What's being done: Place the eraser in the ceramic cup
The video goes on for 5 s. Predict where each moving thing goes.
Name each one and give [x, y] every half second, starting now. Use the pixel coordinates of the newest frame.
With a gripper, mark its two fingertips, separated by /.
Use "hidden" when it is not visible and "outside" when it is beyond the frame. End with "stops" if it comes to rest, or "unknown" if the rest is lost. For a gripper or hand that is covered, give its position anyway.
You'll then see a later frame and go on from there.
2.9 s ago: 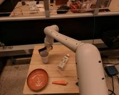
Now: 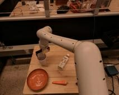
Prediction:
black and white eraser: [39, 52] [39, 53] [38, 54] [39, 54] [39, 56] [40, 56] stops
robot's right gripper: [42, 54]/[42, 53] [42, 55]/[42, 54] [42, 55]/[42, 54] [43, 57]/[41, 54] [45, 59]/[39, 52] [46, 60]/[39, 52] [47, 61]/[41, 52] [48, 61]/[42, 52] stops

